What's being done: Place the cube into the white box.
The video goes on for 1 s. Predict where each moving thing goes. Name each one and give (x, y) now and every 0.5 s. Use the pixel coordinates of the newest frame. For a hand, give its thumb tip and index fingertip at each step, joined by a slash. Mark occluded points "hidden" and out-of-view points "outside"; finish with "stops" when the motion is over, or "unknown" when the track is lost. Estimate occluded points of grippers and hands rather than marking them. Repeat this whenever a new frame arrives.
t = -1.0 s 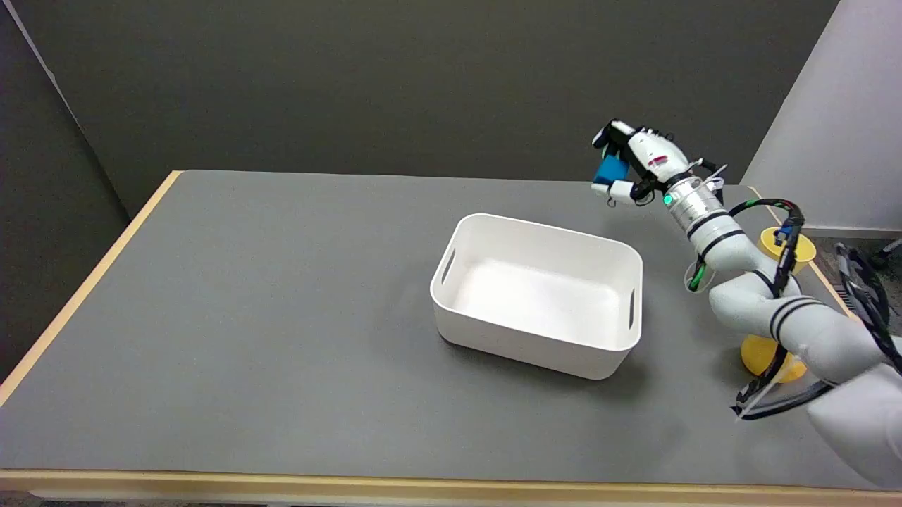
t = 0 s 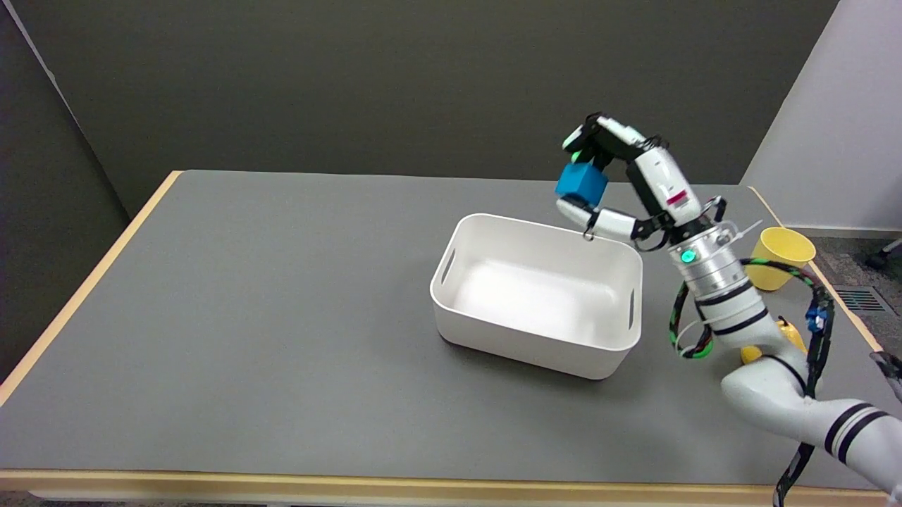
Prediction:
blue cube: (581, 184) (537, 241) (485, 300)
white robot hand: (560, 203)/(568, 151) (520, 259)/(520, 210) (499, 290)/(513, 182)

